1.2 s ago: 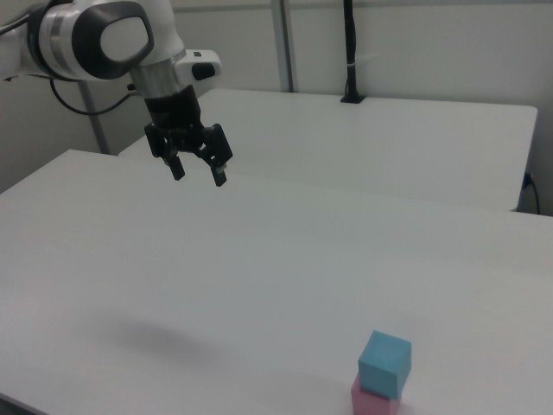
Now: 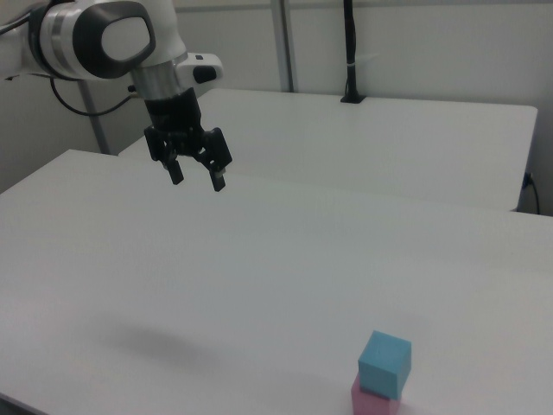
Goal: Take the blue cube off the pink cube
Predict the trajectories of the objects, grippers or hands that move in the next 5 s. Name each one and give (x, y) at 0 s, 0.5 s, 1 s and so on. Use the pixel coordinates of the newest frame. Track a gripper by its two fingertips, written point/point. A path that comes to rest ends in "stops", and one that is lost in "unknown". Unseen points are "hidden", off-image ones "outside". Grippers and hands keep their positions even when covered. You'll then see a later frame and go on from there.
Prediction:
blue cube: (385, 365) (385, 365) (385, 365) (385, 365) (385, 365) (380, 351) (368, 308) (339, 285) (302, 274) (284, 277) (283, 281)
gripper: (221, 189)/(183, 183) (265, 216)/(214, 214) (361, 279)/(303, 275) (396, 336)/(340, 328) (418, 361)/(360, 351) (407, 375)/(366, 366) (402, 333)/(370, 325) (324, 260)/(299, 252) (298, 272)/(276, 263) (295, 280)/(271, 273) (302, 278)/(265, 268)

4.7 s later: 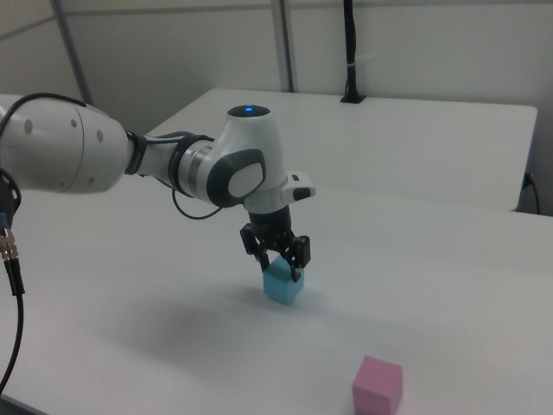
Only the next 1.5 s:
gripper: (297, 280)/(269, 273) (302, 273)/(267, 263) (280, 221)/(244, 208) (259, 198)/(221, 181)

